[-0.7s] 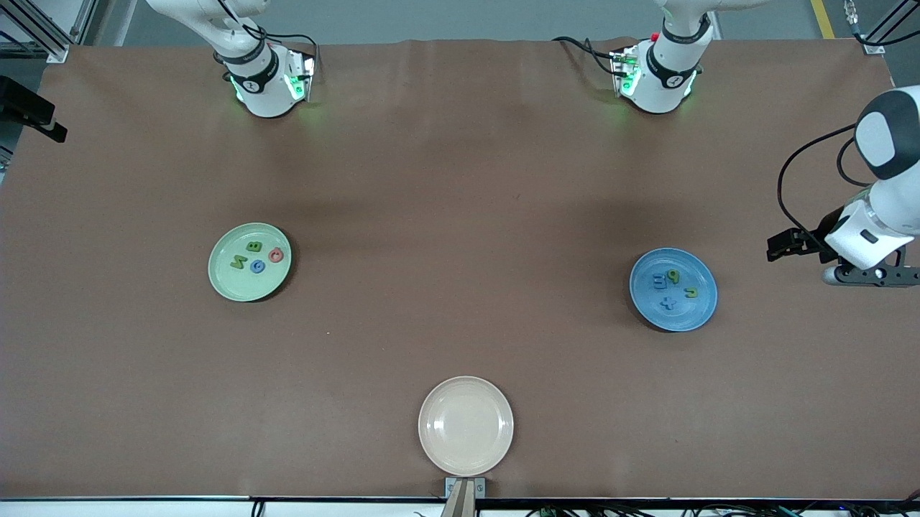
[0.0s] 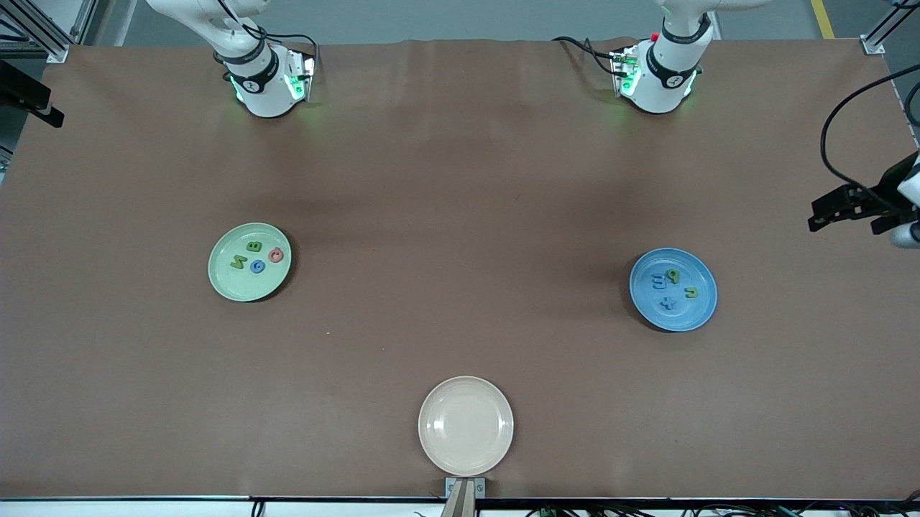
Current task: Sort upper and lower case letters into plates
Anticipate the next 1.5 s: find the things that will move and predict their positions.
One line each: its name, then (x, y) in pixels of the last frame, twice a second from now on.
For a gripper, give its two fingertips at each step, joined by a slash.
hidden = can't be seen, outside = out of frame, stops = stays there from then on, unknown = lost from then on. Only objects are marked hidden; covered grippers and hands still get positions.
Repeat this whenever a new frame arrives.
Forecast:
robot's left gripper: (811, 229)/(869, 231) (828, 203)/(893, 205) (827, 188)/(893, 189) (825, 184)/(891, 184)

